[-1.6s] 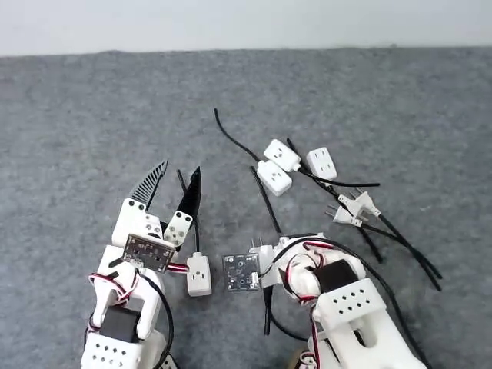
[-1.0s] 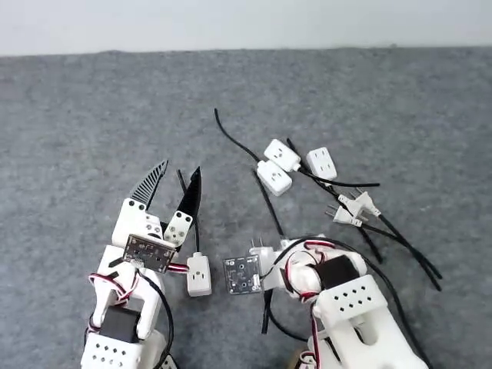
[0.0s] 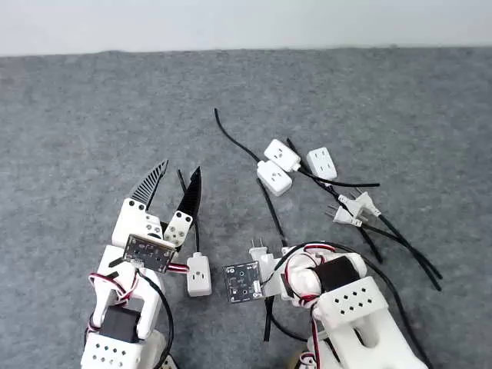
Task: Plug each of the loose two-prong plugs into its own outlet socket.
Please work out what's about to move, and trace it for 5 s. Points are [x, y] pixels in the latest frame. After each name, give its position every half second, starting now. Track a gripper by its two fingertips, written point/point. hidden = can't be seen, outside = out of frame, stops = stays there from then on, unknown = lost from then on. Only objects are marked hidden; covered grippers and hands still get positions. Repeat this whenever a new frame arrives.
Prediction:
white outlet socket with black cord: hidden hidden hidden [295, 268] [292, 263] [291, 256] [291, 254] hidden hidden hidden hidden
right gripper: [292, 282]/[291, 267] [292, 278]/[293, 262] [292, 270]/[295, 256] [292, 263]/[295, 249] [289, 260]/[295, 246] [286, 252]/[296, 240] [285, 246]/[297, 235] [283, 246]/[296, 237] [281, 246]/[295, 239] [284, 244]/[298, 239] [299, 230]/[313, 226]

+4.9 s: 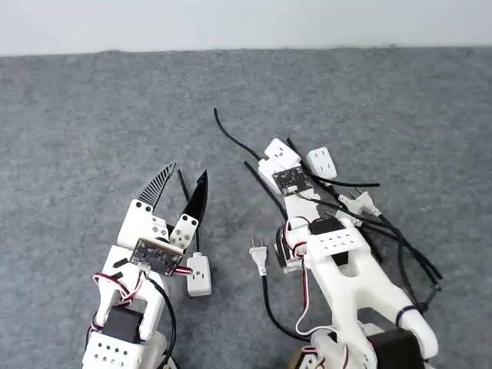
left gripper: [175, 161]/[206, 169] [175, 161]/[206, 169] [175, 161]/[206, 169] [176, 161]/[206, 169] [176, 161]/[207, 170] [177, 162]/[207, 170] [185, 166]/[215, 176] [175, 161]/[204, 168] [155, 150]/[183, 155] [151, 157]/[181, 163] [153, 172]/[182, 177]
right gripper: [289, 238]/[304, 234] [338, 197]/[352, 196] [387, 157]/[401, 157] [397, 143]/[413, 142] [361, 170]/[381, 162] [348, 203]/[369, 193] [321, 225]/[343, 215] [283, 246]/[302, 233] [252, 266]/[270, 251] [258, 265]/[275, 254] [267, 253]/[277, 246]

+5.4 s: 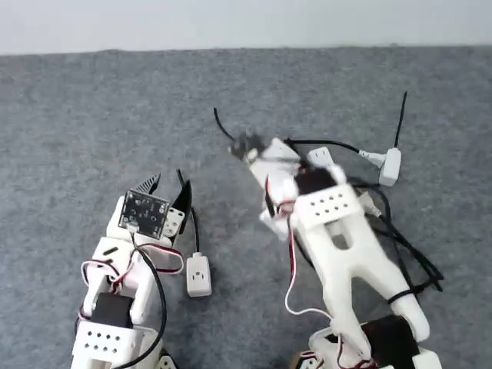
white two-prong plug with black cord: hidden [241, 197] [229, 224] [232, 227] [231, 226] [240, 229] [257, 238] hidden hidden hidden hidden
left gripper: [160, 173]/[189, 179] [177, 183]/[210, 194] [183, 193]/[214, 205] [185, 193]/[217, 206] [185, 194]/[217, 207] [180, 189]/[210, 199] [173, 183]/[203, 191] stops
right gripper: [270, 218]/[279, 211] [245, 210]/[254, 202] [237, 235]/[244, 227] [239, 238]/[246, 229] [238, 237]/[245, 228] [248, 240]/[254, 231] [264, 248]/[271, 240] [268, 251]/[276, 243] [265, 248]/[273, 239] [264, 242]/[273, 234] [264, 241]/[272, 233]

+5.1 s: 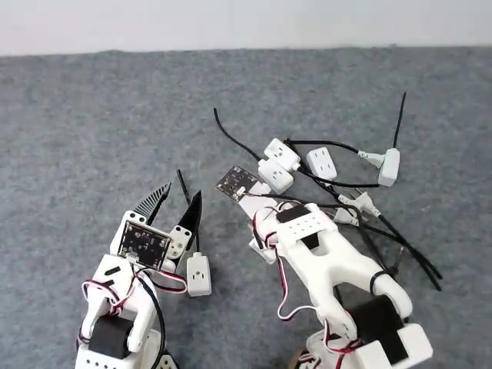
white two-prong plug with black cord: hidden [254, 231] [244, 234] [242, 233] [243, 231] [243, 228] [241, 226] [239, 223] [240, 221] [248, 229] [247, 234]
left gripper: [171, 182]/[201, 190] [181, 191]/[211, 201] [184, 196]/[215, 208] [195, 202]/[225, 216] [200, 200]/[229, 214] [201, 199]/[229, 213] [190, 194]/[217, 206] [202, 200]/[228, 214] [210, 204]/[235, 219] [212, 205]/[237, 220] [216, 210]/[239, 225]
right gripper: [264, 241]/[272, 233] [260, 241]/[267, 232] [250, 242]/[257, 234] [248, 242]/[254, 234] [249, 240]/[255, 232] [249, 238]/[255, 229] [247, 235]/[254, 227] [246, 233]/[253, 224] [247, 231]/[254, 223] [254, 238]/[261, 230] [253, 243]/[260, 234]

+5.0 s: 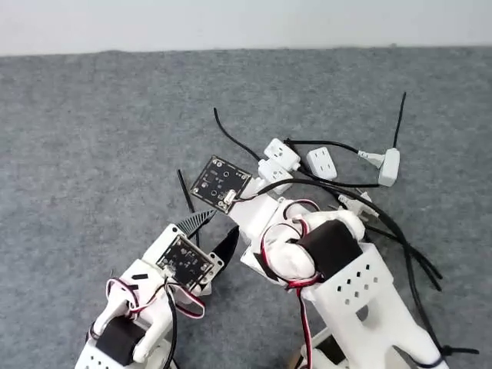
white two-prong plug with black cord: [247, 234] [247, 234] [242, 227] hidden hidden hidden hidden hidden hidden hidden [227, 218]
left gripper: [216, 210]/[239, 225] [216, 210]/[239, 225] [166, 196]/[191, 199] [91, 177]/[121, 171] [56, 182]/[85, 173] [128, 184]/[157, 185] [172, 185]/[202, 194] [181, 191]/[211, 203] [192, 198]/[221, 213] [191, 198]/[217, 212] [189, 198]/[214, 211]
right gripper: [253, 243]/[260, 234] [253, 243]/[260, 234] [248, 236]/[254, 227] [231, 230]/[234, 219] [221, 245]/[220, 234] [224, 233]/[226, 222] [225, 226]/[228, 215] [225, 226]/[228, 216] [227, 226]/[231, 216] [230, 226]/[234, 217] [233, 227]/[238, 218]

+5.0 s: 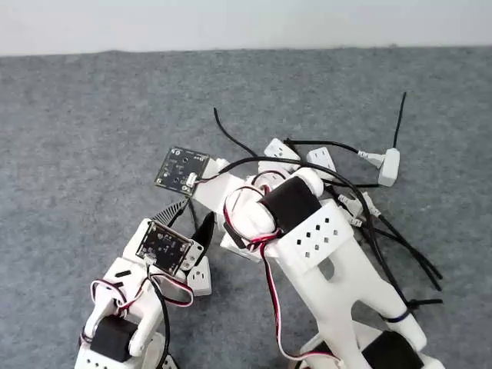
white two-prong plug with black cord: [227, 218] [227, 217] [228, 215] [228, 213] [233, 218] [243, 216] [254, 212] [242, 215] [239, 216] hidden hidden
left gripper: [189, 198]/[214, 211] [186, 200]/[212, 211] [182, 202]/[210, 210] [179, 204]/[208, 210] [156, 192]/[183, 196] [153, 189]/[180, 194] [156, 190]/[182, 194] [156, 190]/[183, 194] [156, 190]/[183, 194] [153, 188]/[180, 192] [150, 186]/[176, 189]
right gripper: [233, 227]/[238, 218] [233, 225]/[239, 216] [234, 224]/[240, 214] [234, 222]/[241, 213] [239, 227]/[245, 218] [248, 225]/[255, 216] [259, 221]/[265, 213] [256, 234]/[272, 217] [248, 231]/[266, 213] [240, 226]/[259, 208] [233, 221]/[251, 204]

